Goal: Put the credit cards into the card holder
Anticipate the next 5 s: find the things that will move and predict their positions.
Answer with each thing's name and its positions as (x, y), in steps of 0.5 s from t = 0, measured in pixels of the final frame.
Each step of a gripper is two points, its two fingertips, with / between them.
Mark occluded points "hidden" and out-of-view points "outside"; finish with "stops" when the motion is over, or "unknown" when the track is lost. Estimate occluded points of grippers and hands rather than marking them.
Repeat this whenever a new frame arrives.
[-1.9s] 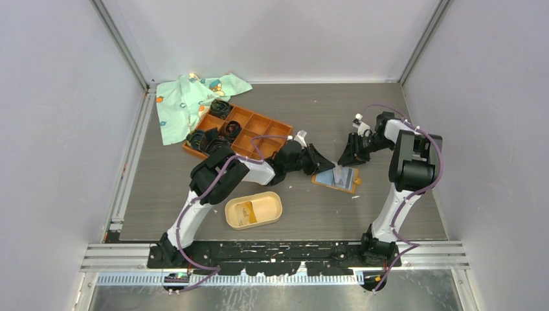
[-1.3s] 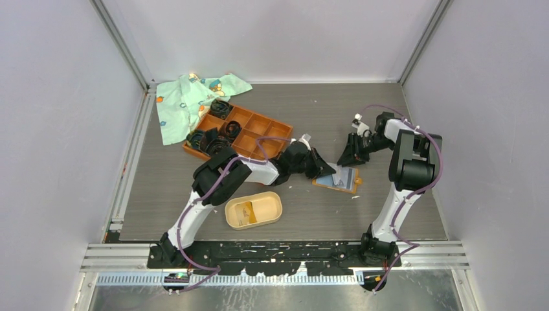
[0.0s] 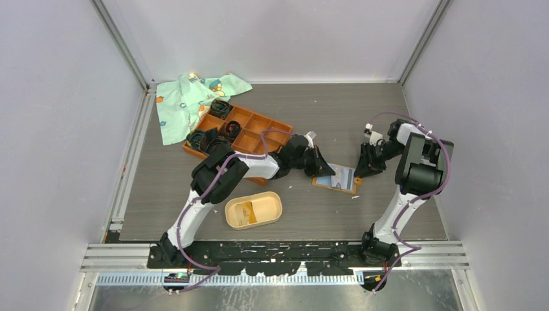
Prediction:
orange card holder: (336, 179) (336, 179) (335, 179) (334, 179) (334, 180) (330, 180) (324, 181) (321, 181) stops
grey printed card: (341, 178) (340, 179) (339, 178) (339, 178) (339, 178) (335, 179) (330, 180) (326, 180) stops
robot's left gripper: (334, 174)/(335, 174) (333, 177)/(334, 176) (333, 176)/(334, 176) (333, 176)/(333, 176) (332, 176)/(335, 174) (327, 177)/(334, 174) (322, 178)/(329, 175) (318, 177)/(326, 176) (316, 176)/(324, 175) (312, 175)/(313, 174) (314, 173)/(315, 173)
robot's right gripper: (355, 175)/(360, 176) (353, 175)/(358, 176) (349, 173)/(354, 173) (348, 172)/(352, 173) (347, 171)/(352, 172) (353, 160)/(358, 160) (342, 169)/(346, 168) (342, 169)/(345, 168) (341, 169)/(344, 168) (342, 169)/(345, 168) (343, 177)/(345, 176)

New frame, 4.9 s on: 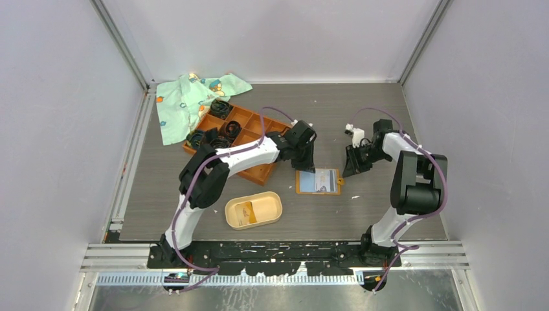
beige oval tray: (253, 210) (253, 210) (253, 210) (253, 210) (253, 210) (253, 210) (253, 210) (253, 210) (256, 210) (263, 208) (271, 204)
gold credit card: (245, 213) (245, 213) (245, 213) (245, 213) (245, 213) (245, 213) (245, 213) (246, 213) (249, 213) (255, 211) (263, 207)
robot's left gripper: (314, 172)/(315, 172) (312, 180)/(312, 180) (320, 182)/(320, 182) (323, 178)/(325, 178) (287, 153)/(299, 160) (236, 179)/(253, 186) (216, 198)/(230, 195) (222, 208)/(230, 205) (228, 216)/(234, 213) (240, 215)/(242, 214) (246, 210)/(248, 209)
robot's right gripper: (344, 175)/(346, 175) (341, 178)/(343, 178) (340, 178)/(342, 178) (342, 176)/(345, 175) (337, 153)/(351, 142) (320, 163)/(328, 153) (286, 177)/(294, 171) (261, 197)/(274, 191) (254, 209)/(265, 207) (254, 208)/(265, 206) (258, 204)/(268, 201)

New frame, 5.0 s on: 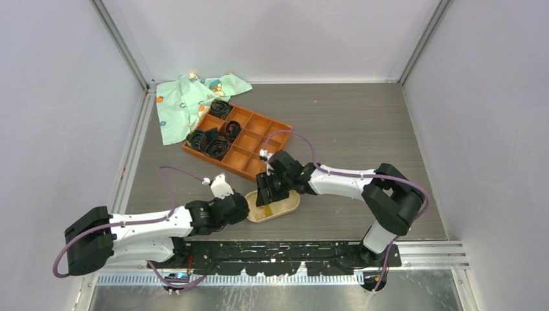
beige oval tray: (272, 204) (276, 194) (279, 186) (280, 188) (282, 190) stops
gold credit card: (263, 207) (268, 196) (270, 187) (272, 190) (274, 193) (273, 195) (272, 198) (273, 197) (275, 195) stops
robot's left gripper: (246, 209)/(248, 208) (252, 198)/(253, 197) (253, 192)/(255, 191) (253, 193)/(255, 193) (257, 196)/(258, 195) stops
robot's right gripper: (258, 203)/(268, 200) (268, 190)/(275, 182) (274, 190)/(284, 182) (267, 191)/(276, 187) (264, 190)/(270, 189) (266, 194)/(276, 188) (266, 196)/(276, 192) (265, 194)/(273, 194) (267, 191)/(275, 190) (269, 194)/(279, 192) (266, 191)/(273, 193)

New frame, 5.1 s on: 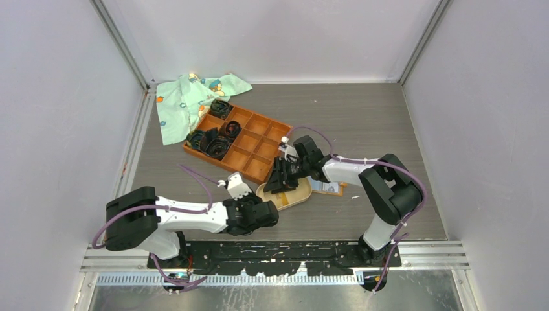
gold credit card: (280, 197) (278, 197) (277, 198) (282, 196) (287, 194) (290, 192) (291, 192) (292, 191) (294, 190) stops
robot's left gripper: (258, 199)/(260, 199) (260, 199)/(261, 198) (260, 200)/(261, 199) (259, 200)/(260, 199) (260, 199)/(262, 198) (261, 199)/(262, 198) (260, 197)/(261, 197) (262, 199)/(269, 195) (256, 195)/(266, 193) (263, 186)/(271, 184) (266, 193)/(280, 188)
robot's right gripper: (264, 190)/(271, 192) (272, 185)/(282, 182) (269, 195)/(279, 193) (267, 193)/(275, 194) (264, 194)/(271, 196) (274, 185)/(285, 180) (275, 198)/(289, 185) (279, 193)/(289, 183) (281, 191)/(287, 184) (290, 188)/(295, 183) (301, 175)/(312, 168)

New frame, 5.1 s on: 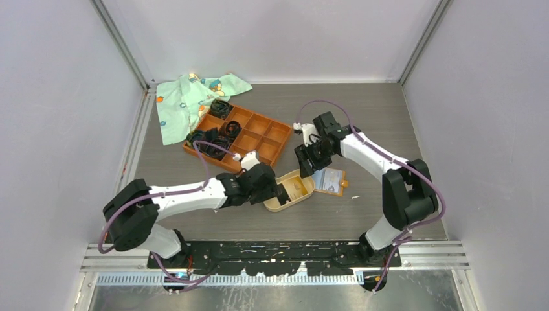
beige oval tray: (287, 191) (284, 193) (282, 195) (280, 197) (278, 198) (276, 198) (274, 198) stops
robot's left gripper: (266, 196)/(280, 190) (267, 200)/(282, 193) (279, 194)/(293, 187) (290, 190)/(302, 184) (290, 191)/(301, 185) (290, 193)/(301, 188) (285, 194)/(296, 189) (283, 195)/(293, 189) (281, 196)/(291, 191) (278, 199)/(288, 193) (279, 197)/(286, 193)
robot's right gripper: (302, 176)/(312, 170) (303, 180)/(305, 179) (302, 181)/(303, 180) (301, 181)/(302, 181) (297, 183)/(300, 182) (292, 182)/(299, 179) (289, 185)/(297, 181) (288, 187)/(294, 183) (286, 189)/(295, 182) stops

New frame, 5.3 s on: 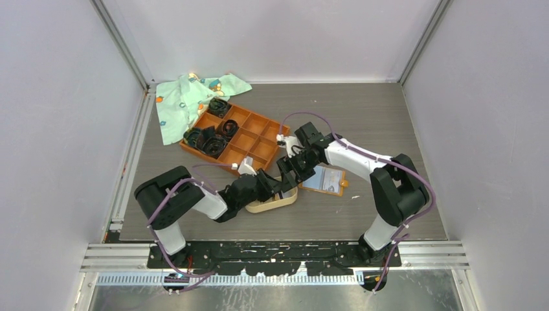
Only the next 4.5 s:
gold credit card: (271, 197) (269, 197) (267, 198) (266, 198) (266, 198) (268, 195) (275, 183) (289, 175) (304, 166) (320, 167)
silver card with black stripe: (284, 192) (279, 194) (274, 197) (275, 198) (282, 198) (287, 198) stops
robot's left gripper: (280, 187)/(284, 183) (278, 184)/(279, 184) (272, 188)/(273, 187) (269, 189)/(272, 188) (269, 187)/(269, 187) (264, 183)/(265, 183) (275, 173)/(276, 173) (284, 172)/(284, 172) (278, 166)/(282, 171) (286, 163)/(294, 167)
robot's right gripper: (284, 191)/(295, 183) (285, 189)/(297, 182) (287, 184)/(299, 178) (287, 184)/(299, 178) (287, 184)/(299, 178) (288, 185)/(298, 178) (293, 188)/(295, 176) (290, 180)/(290, 177) (295, 174)/(295, 174) (326, 166)/(326, 166)

